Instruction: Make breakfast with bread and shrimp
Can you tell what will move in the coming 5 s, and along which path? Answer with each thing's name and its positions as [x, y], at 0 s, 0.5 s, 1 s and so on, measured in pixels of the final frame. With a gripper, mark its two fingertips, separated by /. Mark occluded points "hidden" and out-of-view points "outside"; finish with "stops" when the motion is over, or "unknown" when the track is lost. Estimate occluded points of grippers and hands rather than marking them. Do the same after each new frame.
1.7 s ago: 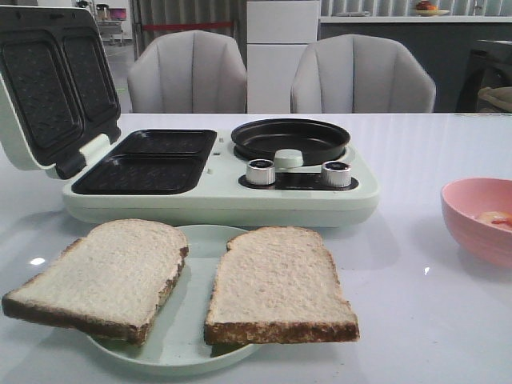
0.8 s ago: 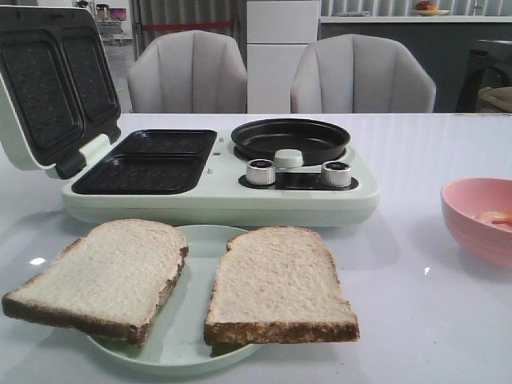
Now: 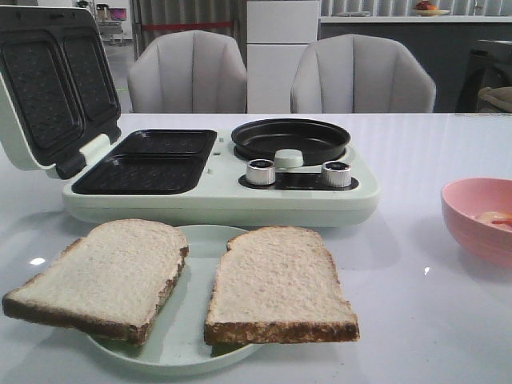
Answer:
bread slice: [102, 279] [102, 279] [102, 279] [102, 279] [102, 279] [102, 279] [104, 269] [118, 186] [147, 43] [156, 65] [161, 101]
robot's left gripper: outside outside outside outside outside [51, 259]/[41, 334] [65, 260]/[58, 311] [24, 195]/[24, 222] outside/[43, 15] [101, 30]/[107, 49] [118, 75]/[123, 90]

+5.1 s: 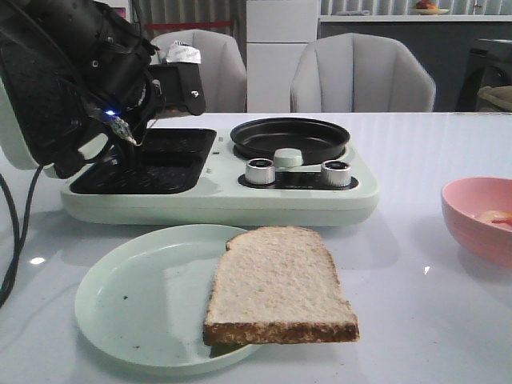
bread slice: [162, 109] [166, 123] [167, 129] stops
bread slice: [280, 286] [280, 286] [280, 286] [280, 286] [280, 286] [280, 286] [280, 286] [280, 286] [279, 287] [273, 291] [268, 294]
robot's left gripper: [122, 84]/[127, 98] [130, 87]/[139, 114] [105, 47]/[120, 80] [82, 71]/[107, 104] outside outside stops
robot's right gripper: outside outside outside outside outside outside outside [359, 233]/[411, 267] [299, 274]/[348, 304] [307, 275]/[329, 288] [304, 275]/[325, 288]

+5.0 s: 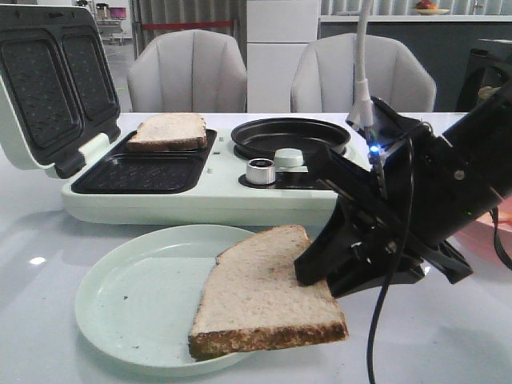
bread slice: [268, 294] [217, 237] [167, 180] [137, 158] [138, 167] stops
robot's right gripper: [304, 274]/[324, 287] [259, 81]/[275, 102] [175, 69]/[190, 86] [160, 114]/[189, 143] [199, 56]/[239, 76] outside outside outside stops

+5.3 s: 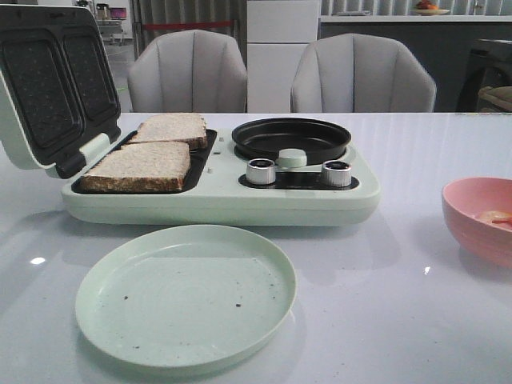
mint green sandwich maker lid: [54, 90] [129, 109] [144, 139] stops
pink bowl: [493, 221] [493, 221] [493, 221] [493, 221] [493, 221] [493, 221] [493, 221] [493, 221] [494, 218] [461, 75] [372, 24]
shrimp: [497, 218] [497, 218] [497, 218] [497, 218] [497, 218] [497, 218] [497, 218] [497, 218] [498, 217] [453, 82] [370, 28]
robot's left gripper: outside [52, 2]/outside outside outside outside stops

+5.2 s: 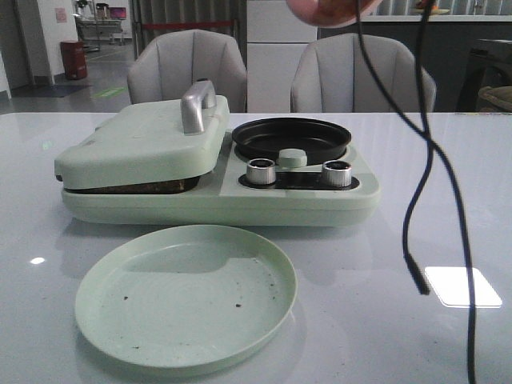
pink bowl: [334, 3] [326, 2] [317, 1] [311, 7] [308, 32] [311, 37] [357, 80] [426, 152] [492, 222] stops
shrimp: [336, 6] hidden hidden hidden [270, 142] [267, 145] stops

